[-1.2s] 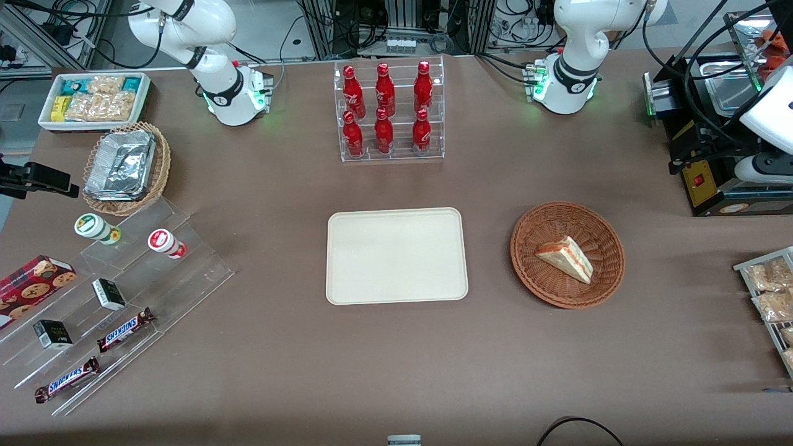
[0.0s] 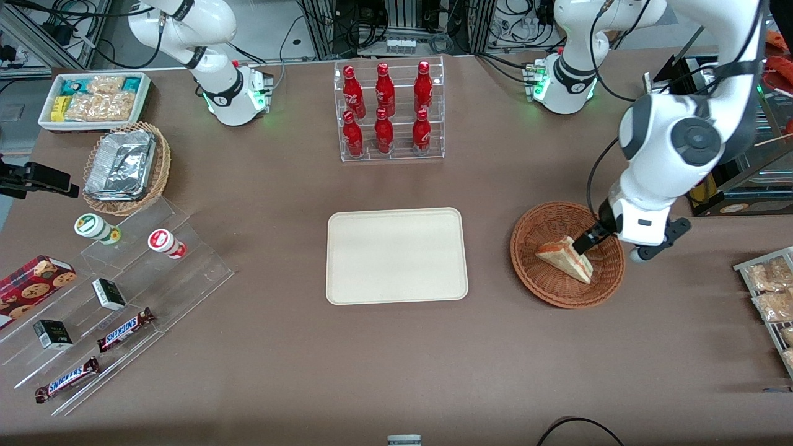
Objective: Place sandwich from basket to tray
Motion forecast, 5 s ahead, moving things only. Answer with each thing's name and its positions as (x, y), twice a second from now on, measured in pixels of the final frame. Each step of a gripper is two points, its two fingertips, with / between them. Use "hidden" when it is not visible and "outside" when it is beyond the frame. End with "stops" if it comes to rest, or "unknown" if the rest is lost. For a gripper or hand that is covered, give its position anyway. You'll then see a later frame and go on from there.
wrapped triangular sandwich: (566, 258) (566, 258) (566, 258) (549, 258) (527, 259) (496, 261) (435, 263) (408, 258) (398, 254) stops
right gripper: (576, 248)/(585, 243) (566, 252)/(578, 245) (556, 257)/(571, 247) (539, 257)/(553, 248) (519, 255)/(533, 249) (490, 255)/(504, 251) (427, 260)/(442, 258) (399, 252)/(415, 251) (389, 247)/(408, 247) (388, 243)/(409, 242) (424, 237)/(444, 234)

